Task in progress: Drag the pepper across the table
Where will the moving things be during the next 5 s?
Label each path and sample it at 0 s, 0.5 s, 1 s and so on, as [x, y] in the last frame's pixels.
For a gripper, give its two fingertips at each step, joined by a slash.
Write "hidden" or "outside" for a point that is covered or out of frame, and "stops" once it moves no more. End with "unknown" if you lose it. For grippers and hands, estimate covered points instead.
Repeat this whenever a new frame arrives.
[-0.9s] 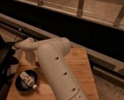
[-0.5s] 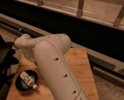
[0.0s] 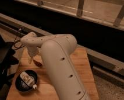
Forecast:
dark red pepper: [38, 64] [38, 64] [38, 64] [38, 64] [39, 64] [42, 61] [46, 59] [50, 56] [54, 54] [56, 54] [59, 54]
robot's right gripper: [31, 64]/[41, 57] [31, 64]/[41, 58] [32, 66]/[41, 59] [34, 67]/[41, 63] [37, 65]/[39, 64] [37, 65]/[37, 65] [36, 62]/[36, 62] [42, 53]/[42, 52] [53, 53]/[54, 52] [54, 54]/[55, 54] [55, 54]/[56, 54]

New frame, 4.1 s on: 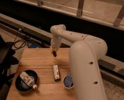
dark red pepper: [54, 53] [57, 54] [59, 54] [61, 55] [64, 55] [66, 56] [69, 56] [68, 57] [65, 56] [62, 56] [68, 56]
robot's right gripper: [54, 53]/[55, 53] [54, 54]/[54, 54] [55, 54]/[56, 54] [55, 54]/[56, 54] [56, 54]/[57, 54] [63, 57]/[64, 57] [70, 56]/[70, 56] [67, 56]/[71, 57] [65, 56]/[67, 56] [62, 56]/[64, 56] [67, 56]/[70, 56]

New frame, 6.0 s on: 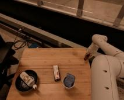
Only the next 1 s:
robot's right gripper: [87, 57]/[89, 59] [84, 57]/[89, 60] [85, 58]/[88, 60]

